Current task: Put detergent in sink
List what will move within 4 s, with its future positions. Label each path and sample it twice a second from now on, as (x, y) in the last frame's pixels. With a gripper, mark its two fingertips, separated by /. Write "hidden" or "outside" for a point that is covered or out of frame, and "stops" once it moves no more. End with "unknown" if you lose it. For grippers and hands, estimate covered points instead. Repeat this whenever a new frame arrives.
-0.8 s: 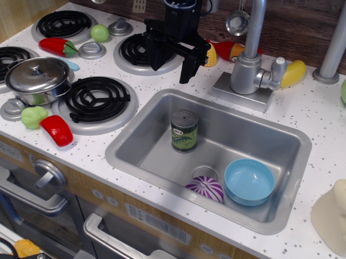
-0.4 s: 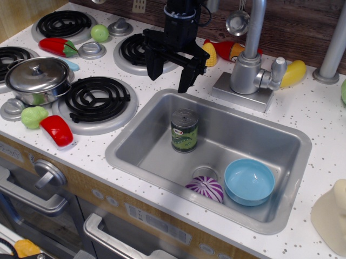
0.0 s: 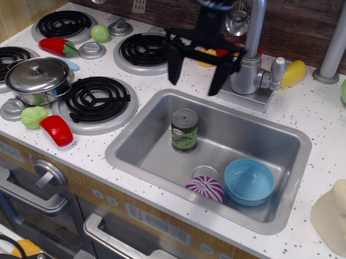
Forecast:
cream detergent bottle: (336, 217) (336, 217) (336, 217) (336, 217) (336, 217) (335, 218) (329, 222) (290, 164) (213, 117)
black robot gripper: (174, 84)/(211, 95) (233, 108)/(277, 112) (286, 139)/(326, 138) (326, 175)/(345, 174) (340, 191)/(345, 190) (324, 213)/(345, 212) (322, 221)/(345, 214) (282, 155)/(318, 150) (203, 107)/(235, 109)

